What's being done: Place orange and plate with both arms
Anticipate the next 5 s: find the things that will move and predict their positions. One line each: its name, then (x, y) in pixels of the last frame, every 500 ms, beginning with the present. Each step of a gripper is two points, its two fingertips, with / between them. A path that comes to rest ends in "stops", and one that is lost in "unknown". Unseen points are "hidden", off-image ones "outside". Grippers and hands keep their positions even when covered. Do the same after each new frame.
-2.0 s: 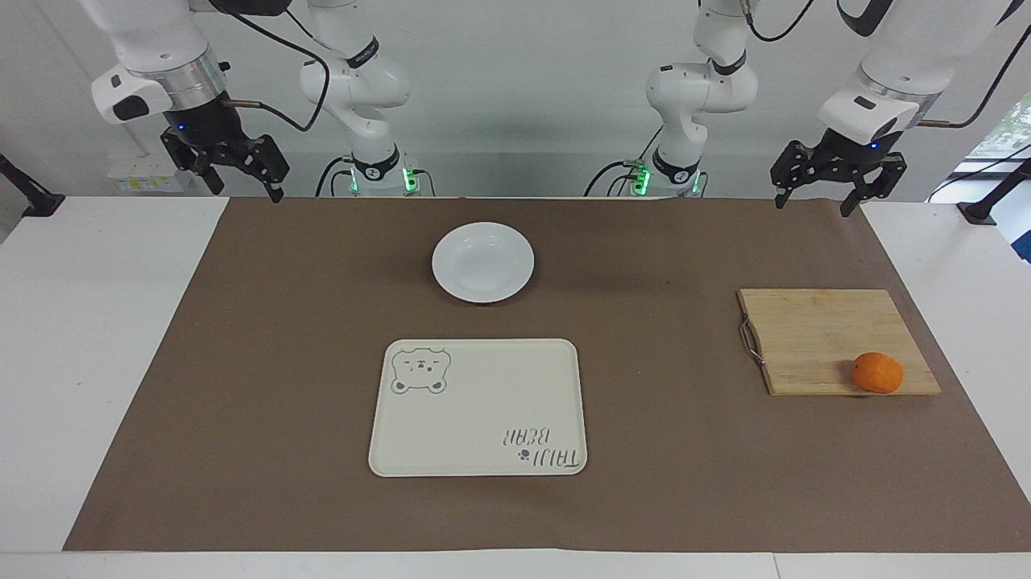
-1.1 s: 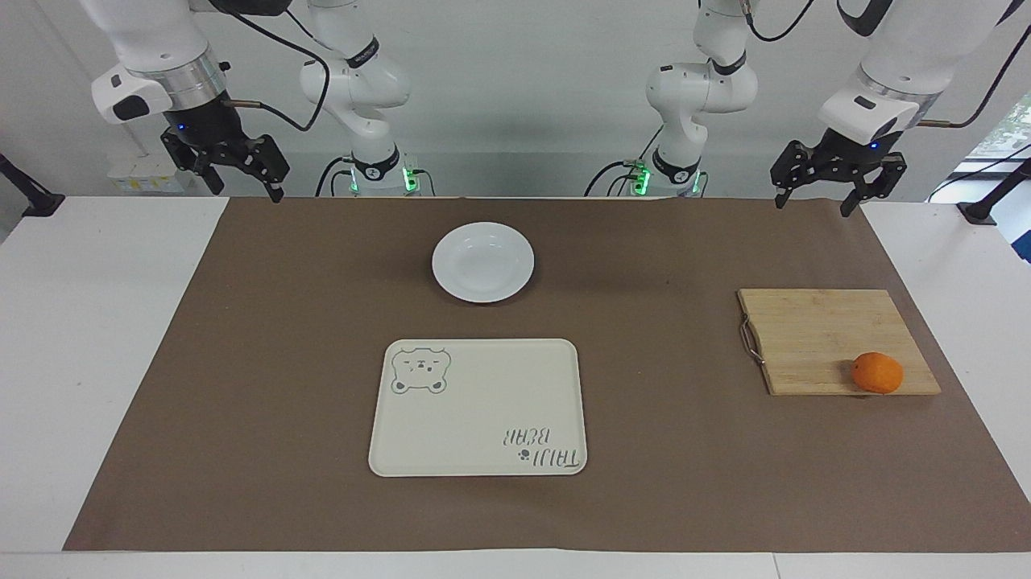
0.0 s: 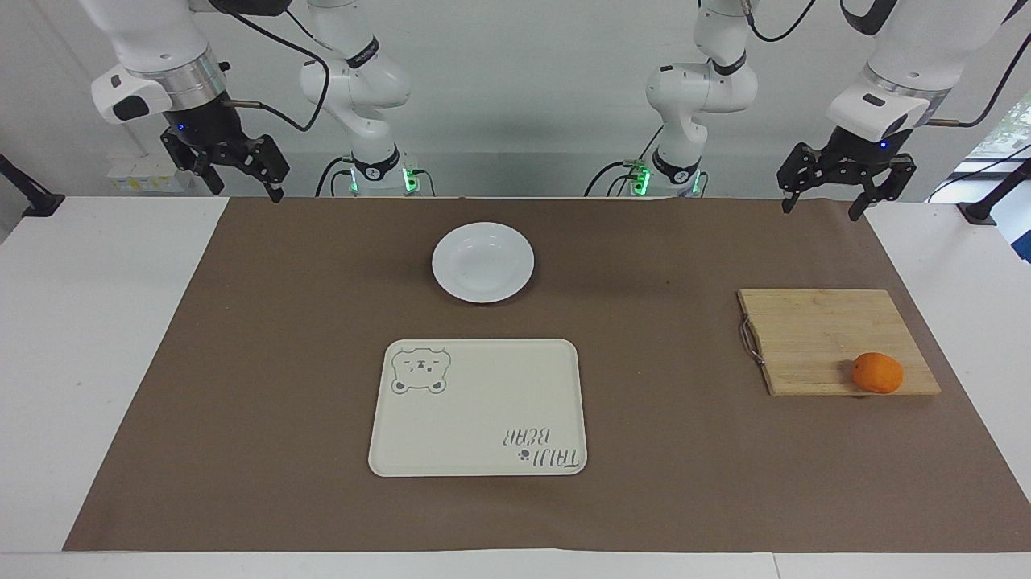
orange: (878, 373) (878, 373) (878, 373) (878, 373) (878, 373) (878, 373) (879, 373) (890, 370) (831, 356) (637, 337) (546, 297)
robot's left gripper: (794, 209)/(856, 215) (824, 212)/(887, 218) (880, 266)/(942, 272) (890, 345)/(948, 354) (877, 369)/(930, 380) (853, 377)/(903, 388) (856, 380)/(898, 390) (857, 367)/(899, 378) (737, 362)/(777, 376) (585, 330)/(621, 343) (496, 277)/(528, 289)

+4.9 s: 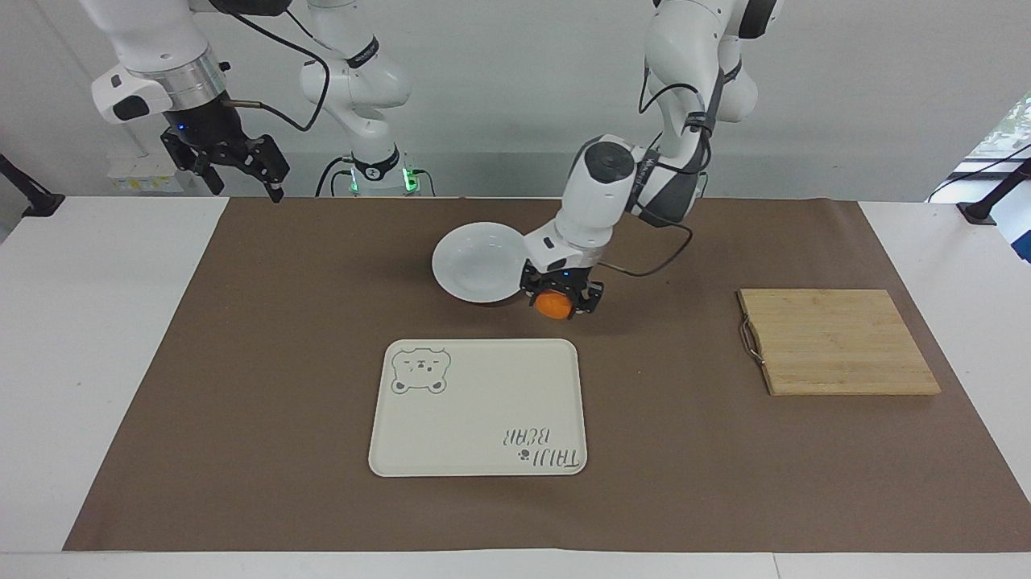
orange: (553, 302) (495, 258) (492, 272) stops
robot's left gripper: (501, 282)/(533, 294) (476, 264)/(505, 277) (471, 268)/(508, 284) (492, 267)/(532, 281) (601, 295)/(647, 306) (702, 274)/(755, 284) (759, 233)/(820, 240) (756, 225)/(816, 232) stops
robot's right gripper: (221, 190)/(276, 198) (221, 190)/(276, 198) (221, 190)/(276, 198) (221, 190)/(276, 198) (221, 190)/(276, 198) (221, 190)/(276, 198) (221, 190)/(276, 198) (222, 189)/(278, 198) (238, 197)/(293, 201) (323, 246)/(371, 241) (374, 287)/(412, 270)

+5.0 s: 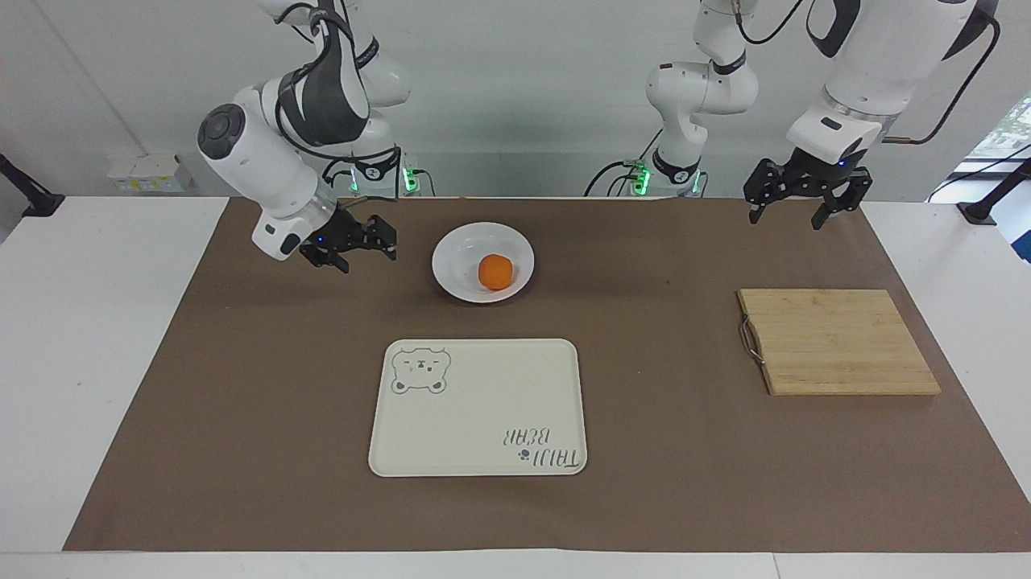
orange: (496, 272) (496, 272) (496, 272) (497, 272) (499, 274) (501, 276) (498, 279) (488, 287) (478, 318) (486, 369) (516, 405)
white plate: (483, 262) (483, 262) (483, 262) (484, 261) (488, 260) (491, 259) (483, 264) (470, 275) (459, 308) (473, 355) (500, 387)
robot's right gripper: (375, 287)/(413, 270) (423, 299)/(451, 279) (440, 291)/(467, 271) (442, 279)/(466, 261) (455, 272)/(459, 269) (456, 271)/(458, 270) (445, 272)/(447, 271) (430, 293)/(432, 291) (415, 322)/(416, 320) (425, 368)/(427, 367) (455, 395)/(457, 394)

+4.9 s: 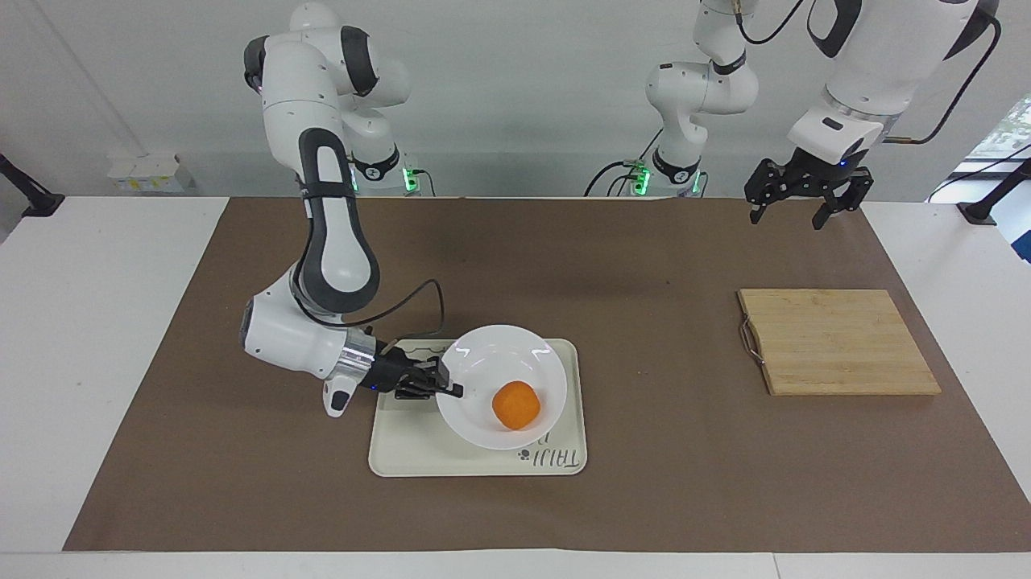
robot's right gripper: (457, 394)/(459, 393) (449, 399)/(450, 398) (443, 402)/(444, 401) (444, 404)/(446, 403) (443, 403)/(449, 400) (392, 403)/(429, 389) (358, 402)/(402, 390) (316, 383)/(368, 373) (261, 334)/(317, 326) (227, 276)/(286, 271) (225, 234)/(283, 231)

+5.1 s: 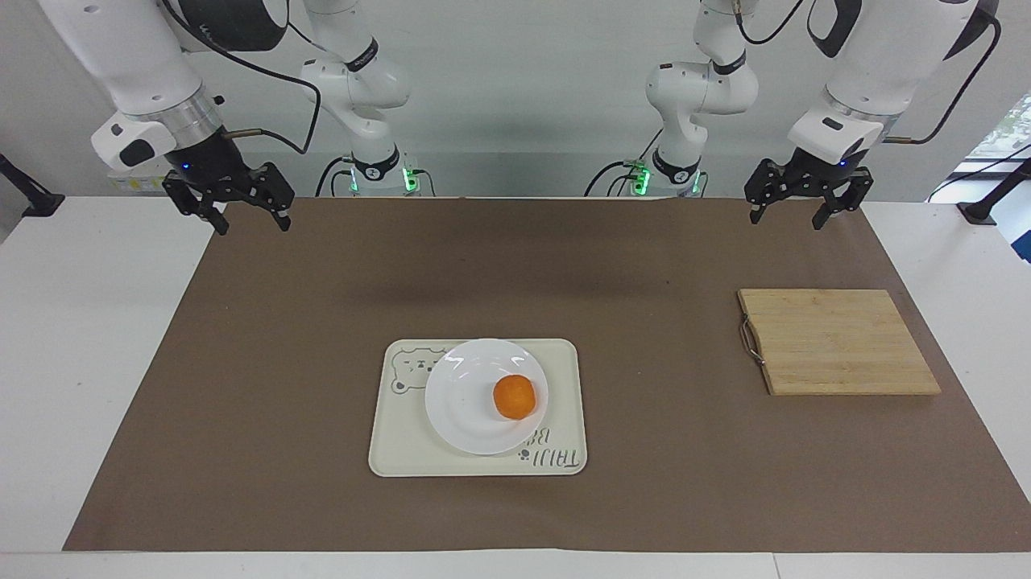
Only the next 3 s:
robot's right gripper: (226, 230)/(284, 227) (228, 207)/(284, 209) (234, 181)/(290, 184) (224, 186)/(279, 189) (226, 190)/(281, 193) (219, 180)/(278, 184) (219, 180)/(278, 184)

